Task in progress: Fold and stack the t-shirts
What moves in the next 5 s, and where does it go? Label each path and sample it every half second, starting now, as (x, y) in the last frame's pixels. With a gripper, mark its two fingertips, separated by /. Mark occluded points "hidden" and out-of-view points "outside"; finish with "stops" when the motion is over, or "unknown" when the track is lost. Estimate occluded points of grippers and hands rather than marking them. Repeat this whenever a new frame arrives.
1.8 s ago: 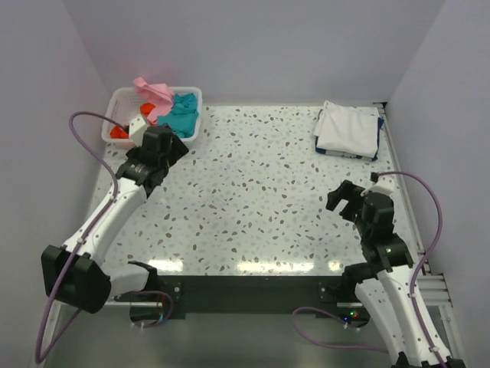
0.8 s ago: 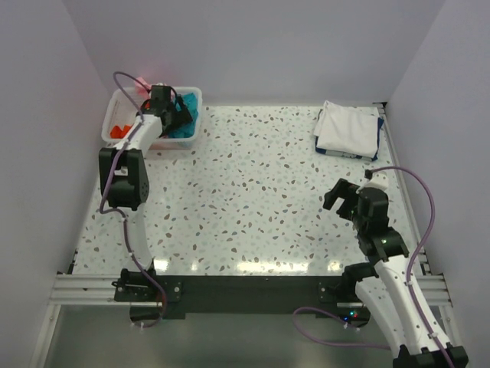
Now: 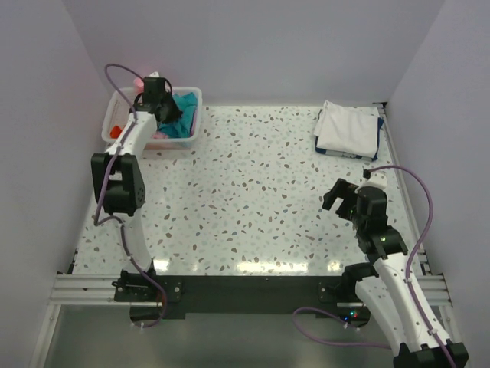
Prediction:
teal t-shirt: (178, 115) (179, 101) (220, 126) (248, 171) (249, 203) (249, 203) (249, 203) (249, 203) (248, 204) (246, 205) (244, 206)
robot's left gripper: (179, 115)/(181, 115) (171, 79)/(173, 78) (211, 78)/(213, 79) (248, 177)/(250, 177) (214, 185)/(239, 180) (196, 220)/(220, 217) (216, 230)/(234, 230) (225, 226)/(228, 226) (222, 220)/(222, 220) stops
robot's right gripper: (325, 195)/(350, 203) (324, 195)/(349, 203) (324, 195)/(349, 202) (323, 195)/(347, 203) (316, 199)/(340, 206) (293, 198)/(312, 197) (279, 202)/(295, 199) (281, 204)/(298, 200) (274, 197)/(293, 190) (237, 182)/(256, 173) (223, 197)/(241, 188)

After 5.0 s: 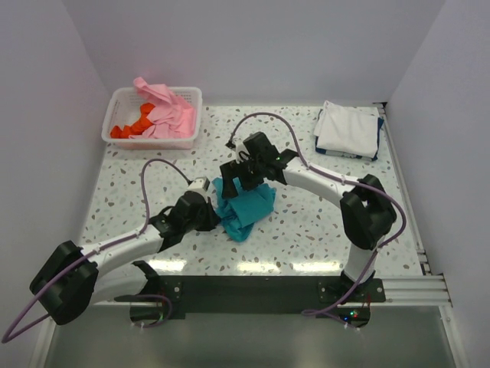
teal t-shirt: (244, 206) (241, 199) (238, 192) (233, 185) (239, 183) (255, 195) (245, 211) (238, 213) (231, 215) stops
robot's left gripper: (219, 219)/(219, 219) (219, 220)/(219, 220) (211, 220)/(211, 220) (198, 184)/(198, 184) (157, 158)/(157, 158) (106, 156)/(106, 156) (148, 140)/(148, 140) (157, 188)/(182, 178) (161, 191)/(186, 180) (161, 206)/(186, 196) (170, 208)/(193, 199)
robot's right gripper: (223, 197)/(241, 188) (225, 202)/(234, 197) (239, 199)/(239, 199) (281, 159)/(281, 159) (331, 150)/(332, 150) (389, 152)/(389, 152) (351, 129)/(351, 129) (288, 158)/(314, 153) (274, 175)/(299, 171) (264, 187)/(287, 183) (271, 190)/(294, 187)

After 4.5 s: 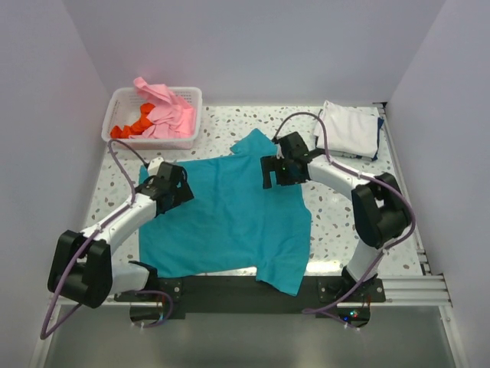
teal t-shirt: (231, 215) (233, 215) (241, 209) (241, 209) (241, 209) (241, 209) (244, 206) (249, 202) stops
robot's left gripper: (161, 206)/(186, 196) (170, 208)/(193, 199) (177, 199)/(201, 190) (174, 188)/(197, 178) (171, 188)/(194, 178) (171, 190)/(194, 180) (170, 195)/(194, 185) (173, 200)/(196, 191) (172, 201)/(195, 192) (168, 204)/(192, 195) (168, 203)/(191, 191)
robot's right gripper: (264, 187)/(287, 183) (271, 190)/(294, 187) (289, 191)/(313, 190) (278, 146)/(301, 141) (270, 138)/(286, 134) (277, 138)/(278, 138) (284, 132)/(285, 132) (294, 130)/(296, 130) (284, 134)/(305, 130) (285, 144)/(308, 143) (282, 164)/(307, 163)

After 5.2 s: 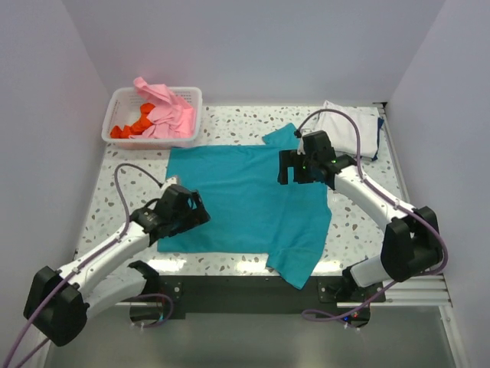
teal t-shirt: (250, 201) (250, 201) (250, 201) (250, 201) (250, 201) (250, 201) (250, 201) (250, 201) (250, 199) (248, 194) (248, 188)
robot's left gripper: (184, 226)/(208, 216) (178, 255)/(201, 239) (165, 253)/(183, 233) (165, 246)/(173, 239) (170, 242)/(170, 242) (171, 240)/(171, 240) (170, 238)/(170, 238) (170, 237)/(170, 237) (170, 237)/(170, 237) (170, 225)/(170, 225) (169, 211)/(169, 211)
robot's right gripper: (279, 179)/(303, 177) (282, 182)/(306, 180) (284, 183)/(309, 180) (288, 181)/(314, 178) (290, 182)/(316, 179) (269, 242)/(290, 226) (284, 287)/(298, 273) (292, 284)/(295, 281) (297, 266)/(297, 266) (294, 227)/(294, 227) (296, 204)/(297, 203)

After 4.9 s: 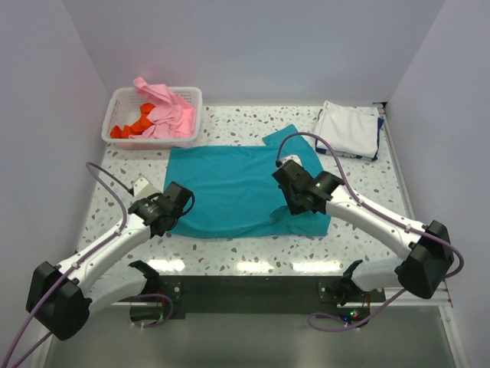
teal t-shirt: (248, 189) (247, 186) (245, 184) (244, 183) (244, 183) (244, 183) (244, 186) (243, 194) (242, 200) (241, 203) (241, 205)
robot's left gripper: (169, 214)/(169, 214) (165, 202)/(165, 202) (163, 198)/(163, 198) (164, 198)/(164, 198) (153, 198)/(172, 179) (170, 189)/(191, 175) (177, 205)/(198, 193) (172, 216)/(193, 203) (169, 231)/(189, 215) (170, 208)/(191, 193) (173, 210)/(194, 196)
robot's right gripper: (297, 206)/(297, 206) (293, 193)/(293, 193) (288, 182)/(288, 182) (283, 180)/(284, 180) (267, 171)/(290, 162) (273, 197)/(298, 190) (284, 211)/(309, 210) (287, 220)/(312, 221) (295, 232)/(321, 234) (279, 202)/(304, 200) (282, 218)/(307, 215)

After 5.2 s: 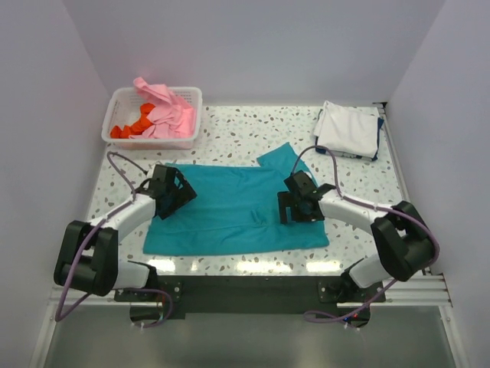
robot's left gripper: (174, 211)/(194, 197) (170, 218)/(191, 204) (160, 189)/(178, 177) (153, 182)/(167, 172) (158, 178)/(165, 173) (160, 175)/(166, 170) (161, 170)/(167, 165) (164, 170)/(165, 169) (165, 173)/(165, 173) stops
robot's right gripper: (284, 221)/(310, 219) (291, 227)/(317, 225) (289, 210)/(316, 207) (291, 212)/(318, 209) (292, 213)/(319, 210) (293, 215)/(319, 212) (292, 216)/(319, 212) (293, 215)/(320, 212) (288, 204)/(315, 201) (278, 167)/(305, 167) (274, 142)/(297, 142)

